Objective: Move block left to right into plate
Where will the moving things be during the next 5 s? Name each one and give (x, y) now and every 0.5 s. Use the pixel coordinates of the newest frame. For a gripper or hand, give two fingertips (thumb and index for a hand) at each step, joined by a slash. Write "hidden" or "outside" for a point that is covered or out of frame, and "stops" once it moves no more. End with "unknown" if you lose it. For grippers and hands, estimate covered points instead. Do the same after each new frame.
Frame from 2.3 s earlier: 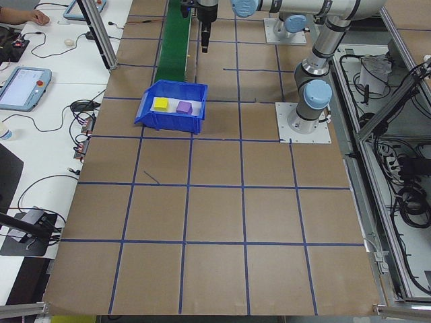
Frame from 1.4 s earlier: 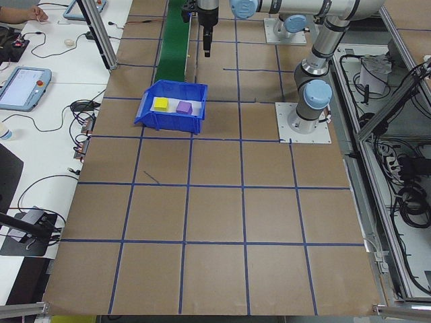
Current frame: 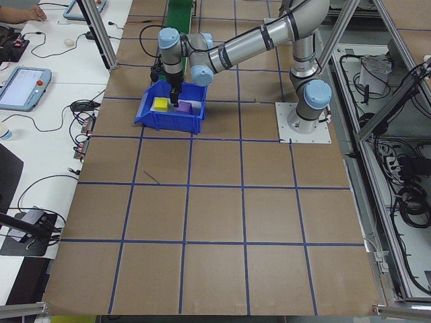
purple block: (184, 108) (184, 106) (184, 103) (181, 94) (174, 79) (168, 66) (170, 66) (171, 65) (171, 62) (171, 58) (172, 53)
black robot gripper: (175, 107)/(176, 100) (178, 107)/(179, 100) (180, 106)/(181, 100) (178, 98)/(179, 92) (172, 83)/(173, 77) (167, 69)/(168, 64) (166, 67)/(167, 61) (165, 65)/(166, 59) (161, 86)/(162, 80) (158, 103)/(159, 96) (158, 107)/(159, 100)
human hand: (42, 13)/(46, 18) (44, 10)/(47, 14) (45, 7)/(49, 10) (43, 4)/(47, 8) (39, 3)/(43, 6) (36, 2)/(39, 5) (35, 11)/(40, 14) (35, 20)/(40, 23) (33, 20)/(37, 24) (31, 20)/(34, 24) (30, 20)/(33, 24)

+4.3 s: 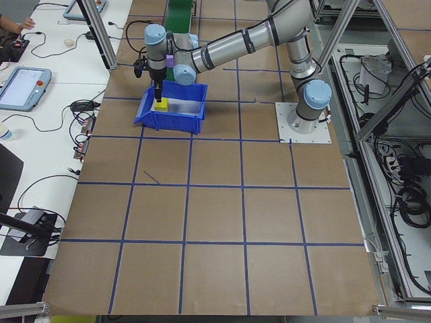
purple block: (171, 59) (172, 55) (172, 50) (173, 47) (174, 44) (174, 42) hidden hidden hidden hidden (177, 22)
yellow block: (161, 105) (161, 105) (161, 103) (165, 89) (169, 74) (171, 65) (171, 67) (170, 69) (170, 67) (171, 63) (171, 59)
black robot gripper: (158, 102)/(159, 95) (158, 106)/(159, 99) (158, 108)/(159, 101) (162, 93)/(164, 86) (167, 77)/(168, 71) (169, 68)/(170, 62) (168, 69)/(169, 63) (167, 70)/(168, 64) (178, 63)/(178, 57) (193, 52)/(194, 47) (205, 45)/(205, 40)

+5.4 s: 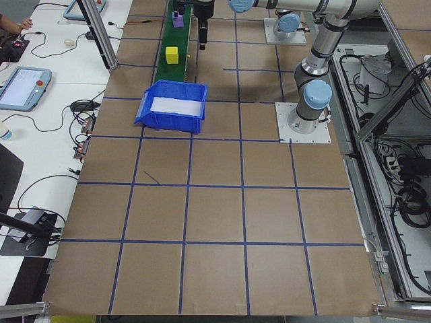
yellow block: (172, 55) (172, 51) (173, 47) (174, 44) (174, 41) (175, 37) (175, 34) (175, 30) (176, 27) (176, 24) (177, 20)

